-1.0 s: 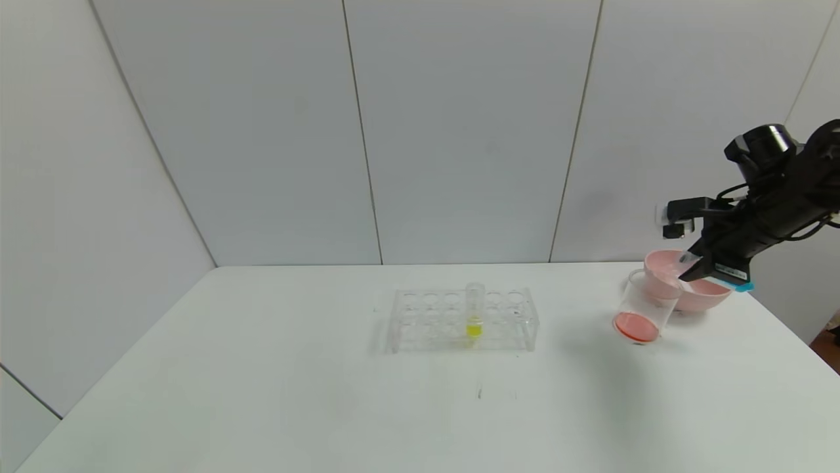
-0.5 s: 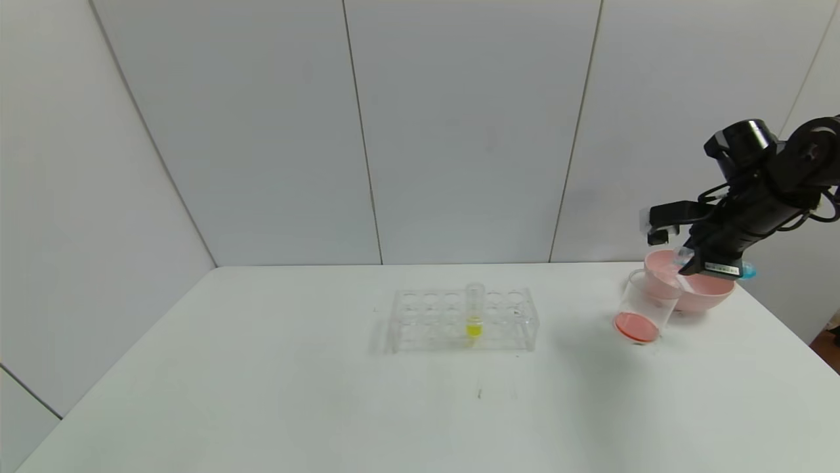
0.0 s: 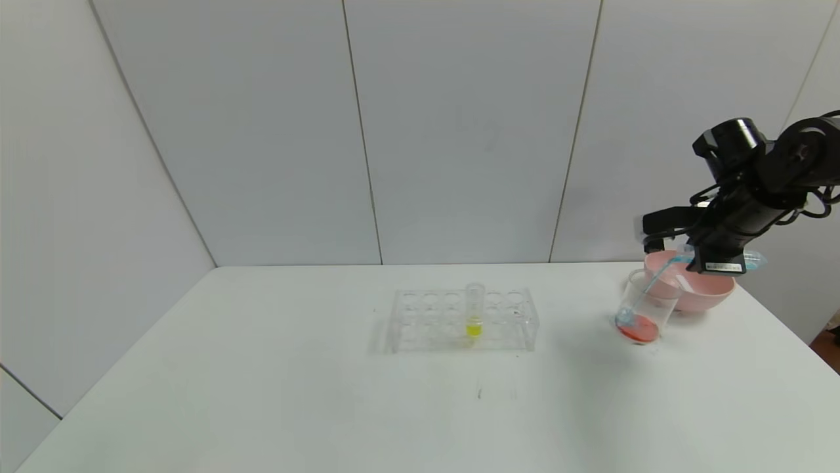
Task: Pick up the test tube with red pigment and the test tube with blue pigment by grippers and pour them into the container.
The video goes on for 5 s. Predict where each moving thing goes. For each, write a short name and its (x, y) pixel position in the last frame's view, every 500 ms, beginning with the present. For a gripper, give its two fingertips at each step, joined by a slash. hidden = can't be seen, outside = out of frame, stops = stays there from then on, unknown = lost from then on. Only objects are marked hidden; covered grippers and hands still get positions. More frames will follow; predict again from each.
test tube with blue pigment: (723, 258) (726, 255) (727, 252) (719, 254) (696, 259) (686, 255) (689, 240) (696, 232) (709, 237) (710, 246) (697, 259)
robot's right gripper: (692, 266)/(690, 252) (694, 266)/(691, 251) (696, 264)/(692, 249) (691, 265)/(687, 250) (665, 264)/(667, 250) (651, 228)/(660, 219) (662, 192)/(675, 188) (685, 213)/(700, 211) (709, 211)/(724, 211) (707, 219)/(722, 219) (692, 226)/(721, 228)

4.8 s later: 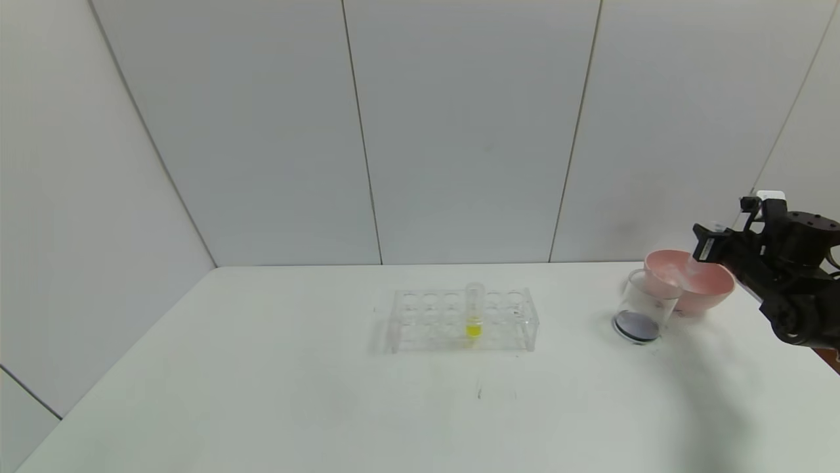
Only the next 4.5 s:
test tube with blue pigment: (702, 252) (689, 269) (685, 275) stops
robot's right gripper: (699, 226)/(717, 227) (676, 220)/(715, 222) (613, 206)/(660, 206) (633, 183)/(691, 182) (774, 169)/outside outside outside outside outside outside

